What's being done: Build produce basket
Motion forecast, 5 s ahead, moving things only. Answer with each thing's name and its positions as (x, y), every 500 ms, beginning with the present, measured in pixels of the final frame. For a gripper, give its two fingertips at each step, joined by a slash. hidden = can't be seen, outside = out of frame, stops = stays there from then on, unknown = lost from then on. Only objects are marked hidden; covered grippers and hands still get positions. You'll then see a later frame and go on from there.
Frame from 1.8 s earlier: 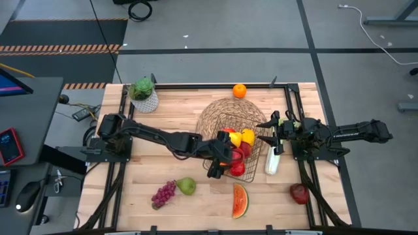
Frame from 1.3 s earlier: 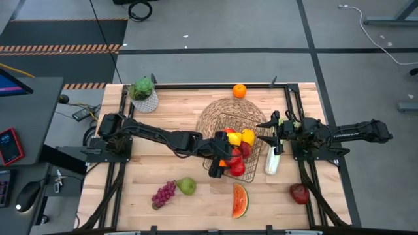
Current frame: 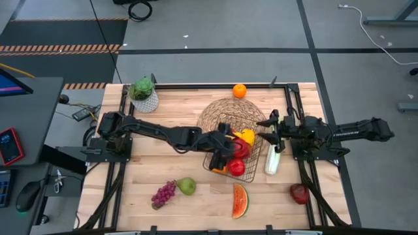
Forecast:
red pomegranate: (238, 148) (239, 141) (240, 144) (243, 151) (246, 157) stops
robot's left gripper: (238, 137)/(235, 157) (240, 132)/(239, 151) (238, 134)/(237, 153) (234, 136)/(232, 156) (224, 134)/(224, 154) (207, 127)/(211, 146) (195, 122)/(201, 141) (180, 141)/(186, 158) (179, 164)/(181, 182) (179, 176)/(176, 195) (182, 175)/(178, 192)
robot's right gripper: (258, 133)/(257, 123) (248, 140)/(247, 129) (237, 147)/(237, 136) (239, 147)/(239, 136) (249, 145)/(248, 134) (247, 143)/(247, 133) (241, 127)/(244, 118) (240, 117)/(244, 107) (251, 120)/(253, 109) (258, 119)/(260, 110) (257, 120)/(259, 111)

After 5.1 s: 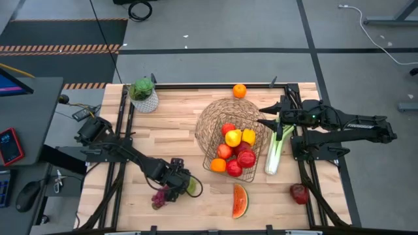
green pear: (186, 186) (187, 186) (189, 185) (190, 185) (192, 185) (193, 181) (191, 177) (196, 155) (198, 149) stops
robot's left gripper: (182, 174)/(179, 191) (184, 175)/(181, 190) (184, 178)/(182, 188) (186, 177)/(184, 191) (189, 176)/(187, 188) (189, 177)/(188, 186) (187, 171)/(185, 180) (191, 144)/(191, 153) (199, 137)/(195, 141) (202, 140)/(196, 139) (204, 146)/(197, 143)

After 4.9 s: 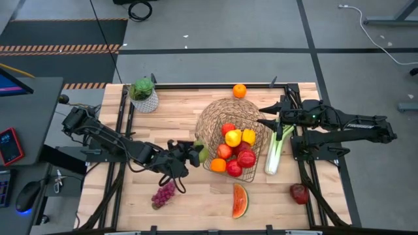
green pear: (199, 151) (200, 153) (202, 151) (204, 129) (207, 121) (199, 105) (177, 97) (165, 120) (152, 138) (142, 137) (142, 136)
robot's left gripper: (204, 146)/(197, 143) (205, 146)/(198, 144) (203, 143)/(199, 148) (200, 124)/(203, 134) (201, 131)/(204, 140) (193, 131)/(196, 140) (184, 128)/(186, 135) (179, 114)/(181, 119) (171, 116)/(174, 124) (152, 119)/(158, 128) (150, 120)/(158, 127)

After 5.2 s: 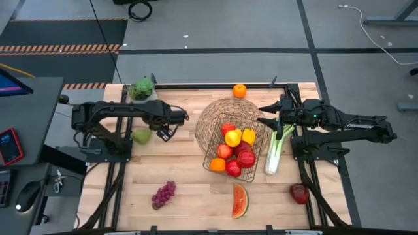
green pear: (142, 136) (141, 136) (140, 136) (140, 140) (140, 143) (140, 144) (140, 144) (151, 141) (163, 137) (177, 135) (183, 141)
robot's left gripper: (151, 123)/(158, 130) (151, 124)/(156, 131) (143, 129)/(150, 135) (140, 136)/(148, 144) (141, 136)/(148, 144) (149, 134)/(153, 141) (144, 136)/(149, 144) (143, 138)/(147, 145) (162, 131)/(166, 138) (183, 128)/(186, 136) (187, 132)/(191, 140)

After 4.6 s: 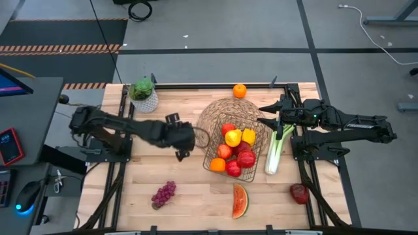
green pear: (180, 136) (184, 142) (188, 147) (189, 150) (190, 151) (193, 150) (198, 149) (202, 148) (203, 146) (204, 144) (208, 150)
robot's left gripper: (185, 128)/(187, 137) (189, 134)/(192, 143) (194, 144)/(195, 153) (196, 149)/(195, 157) (198, 154)/(194, 161) (196, 160)/(191, 161) (202, 160)/(196, 157) (206, 158)/(202, 157) (206, 138)/(209, 146) (206, 138)/(209, 149) (209, 141)/(212, 149)

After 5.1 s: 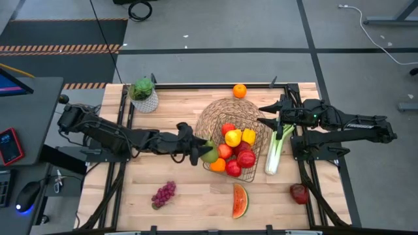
green pear: (208, 152) (210, 153) (211, 153) (221, 151) (225, 152) (227, 155) stops
robot's left gripper: (209, 142)/(213, 148) (209, 144)/(213, 146) (210, 144)/(214, 146) (221, 141)/(224, 146) (226, 140)/(230, 147) (224, 147)/(227, 154) (226, 149)/(228, 158) (225, 145)/(227, 160) (218, 131)/(221, 150) (211, 131)/(213, 148) (196, 126)/(199, 143)
robot's right gripper: (257, 119)/(258, 109) (257, 119)/(258, 109) (257, 119)/(258, 109) (257, 118)/(258, 109) (257, 118)/(258, 108) (257, 117)/(258, 108) (257, 117)/(258, 108) (257, 117)/(258, 108) (257, 117)/(258, 108) (259, 111)/(260, 102) (263, 108)/(262, 99)

